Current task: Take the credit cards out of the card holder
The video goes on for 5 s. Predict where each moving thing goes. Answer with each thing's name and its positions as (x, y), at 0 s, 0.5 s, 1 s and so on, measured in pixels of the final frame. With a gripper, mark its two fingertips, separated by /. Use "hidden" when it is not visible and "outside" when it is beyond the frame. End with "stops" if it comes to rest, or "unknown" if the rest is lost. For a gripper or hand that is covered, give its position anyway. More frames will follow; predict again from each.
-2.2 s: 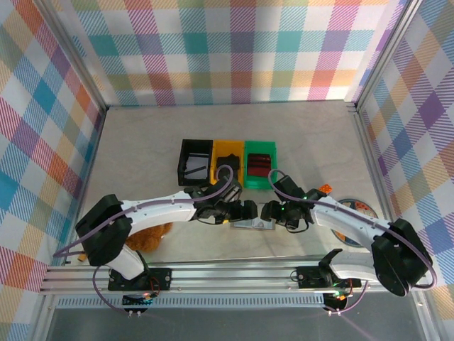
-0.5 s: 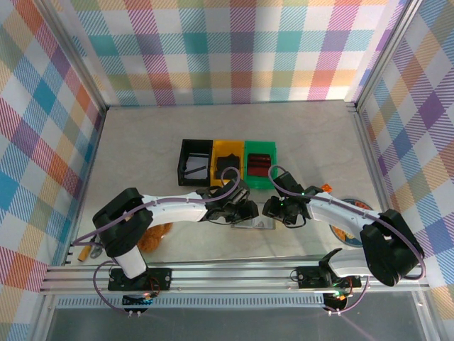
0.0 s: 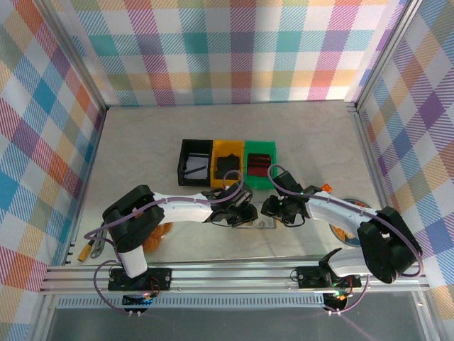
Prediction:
robot's left gripper: (249, 219)/(255, 217) (250, 219)/(254, 218) (252, 217)/(257, 216) (250, 216)/(254, 215) (249, 210)/(255, 208) (258, 205)/(264, 202) (253, 212)/(258, 209) (249, 214)/(254, 212) stops

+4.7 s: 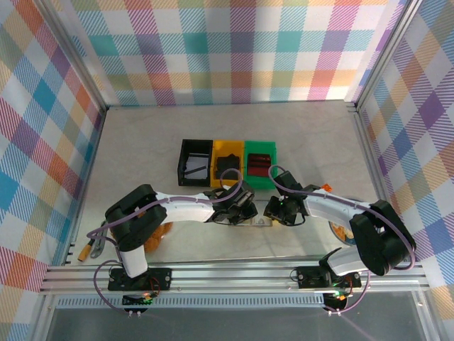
white credit card: (262, 213) (262, 213) (262, 213) (262, 213) (261, 213) (261, 213) (259, 213) (255, 212) (252, 211) (249, 210) (248, 211)

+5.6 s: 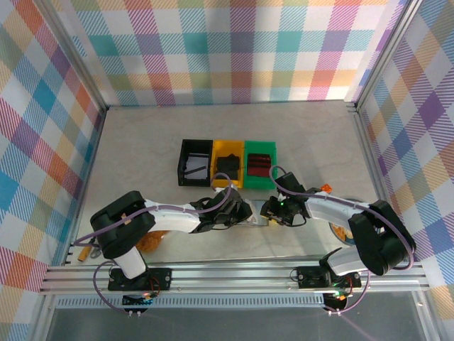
white credit card: (247, 211) (245, 205) (244, 199) (242, 195) (239, 192) (236, 189) (236, 189) (238, 190) stops
robot's left gripper: (249, 213)/(251, 212) (250, 211)/(250, 210) (245, 204)/(245, 204) (232, 187)/(232, 187) (228, 189)/(228, 189) (230, 189)/(230, 189) (233, 192)/(233, 192) (235, 194)/(235, 194) stops
robot's right gripper: (262, 215)/(269, 219) (262, 215)/(269, 219) (262, 215)/(269, 219) (260, 199)/(272, 203) (252, 191)/(261, 195) (246, 189)/(253, 193) (241, 183)/(248, 187) (242, 186)/(248, 189) (244, 188)/(250, 191) (243, 191)/(247, 193) (244, 190)/(246, 191)

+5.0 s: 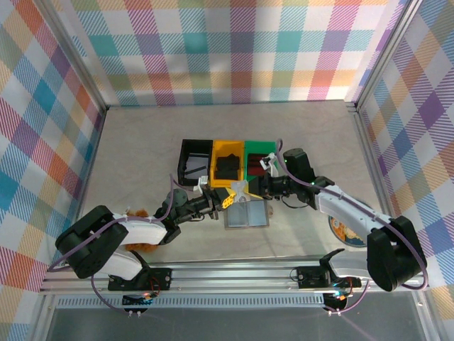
white credit card: (240, 192) (242, 192) (267, 178) (270, 183) (263, 184) (256, 185) (250, 187) (246, 189) stops
robot's left gripper: (236, 194)/(236, 194) (238, 200)/(237, 189) (232, 192)/(239, 187) (220, 210)/(233, 217) (237, 202)/(248, 221) (242, 186)/(255, 204) (243, 187)/(251, 198) (242, 185)/(248, 193) (240, 187)/(248, 197) (240, 188)/(245, 195) (240, 188)/(244, 193)
robot's right gripper: (244, 190)/(246, 191) (247, 190)/(248, 191) (271, 177)/(271, 177) (276, 181)/(276, 181) (265, 177)/(265, 177) (258, 182)/(258, 183) (256, 184)/(256, 185) (253, 187)/(253, 187) stops

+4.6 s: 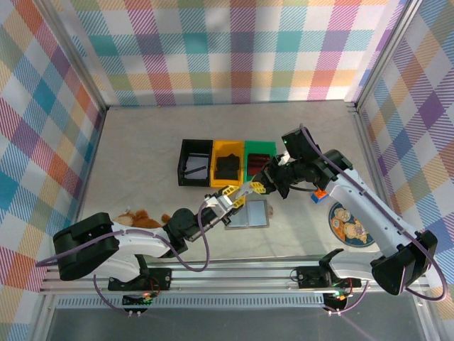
white credit card: (245, 189) (244, 190) (244, 190) (236, 185) (215, 172) (198, 162) stops
robot's left gripper: (240, 188)/(245, 195) (240, 189)/(244, 193) (242, 191)/(242, 192) (236, 188)/(236, 188) (199, 166)/(199, 166) (196, 164)/(196, 164) (193, 164)/(193, 164) (195, 168)/(195, 168) (198, 169)/(198, 169) stops
robot's right gripper: (251, 187)/(251, 187) (250, 187)/(251, 188) (250, 186)/(250, 187) (253, 167)/(265, 188) (269, 163)/(285, 185) (274, 166)/(291, 187) (274, 168)/(292, 188) stops

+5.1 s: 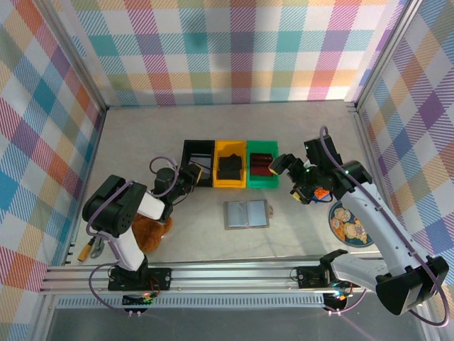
robot's left gripper: (200, 169)/(201, 167) (200, 170)/(201, 167) (201, 175)/(201, 172) (202, 178)/(203, 174) (197, 179)/(200, 174) (187, 182)/(201, 169) (168, 193)/(188, 182) (154, 197)/(177, 186) stops
robot's right gripper: (273, 170)/(291, 191) (273, 171)/(291, 191) (272, 172)/(290, 192) (272, 172)/(290, 193) (272, 173)/(290, 193) (268, 186)/(288, 201) (250, 203)/(276, 209) (233, 208)/(256, 208) (231, 214)/(252, 210) (230, 217)/(250, 212) (229, 217)/(249, 213)

